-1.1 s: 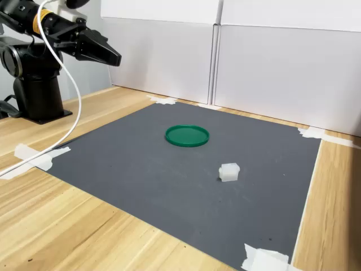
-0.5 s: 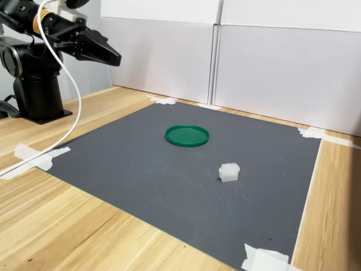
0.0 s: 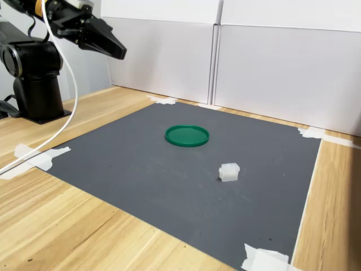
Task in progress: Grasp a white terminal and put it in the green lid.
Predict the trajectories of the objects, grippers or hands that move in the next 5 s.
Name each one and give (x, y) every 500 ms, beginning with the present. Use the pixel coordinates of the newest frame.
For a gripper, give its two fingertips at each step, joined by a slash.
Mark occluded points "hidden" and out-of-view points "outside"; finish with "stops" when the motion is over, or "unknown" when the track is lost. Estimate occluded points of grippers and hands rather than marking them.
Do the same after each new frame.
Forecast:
white terminal block: (229, 172) (229, 172) (229, 172) (229, 172) (229, 172) (229, 172) (229, 172) (229, 172) (229, 172) (221, 159) (199, 125)
black robot gripper: (124, 55)/(125, 53) (149, 57)/(149, 56) (174, 60)/(173, 58) (218, 57)/(215, 56) (232, 100)/(215, 93) (248, 115)/(222, 104) (244, 155)/(220, 136) (238, 179)/(217, 157) (235, 185)/(220, 168) (224, 167)/(217, 160) (202, 132)/(195, 127)

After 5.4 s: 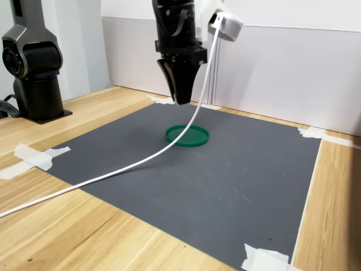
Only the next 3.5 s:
white terminal block: (181, 98) (181, 113) (183, 131) stops
black robot gripper: (184, 103)/(178, 100) (183, 118)/(178, 115) (191, 132)/(180, 125) (222, 104)/(207, 101) outside outside (88, 24)/(90, 23) (86, 49)/(88, 47)

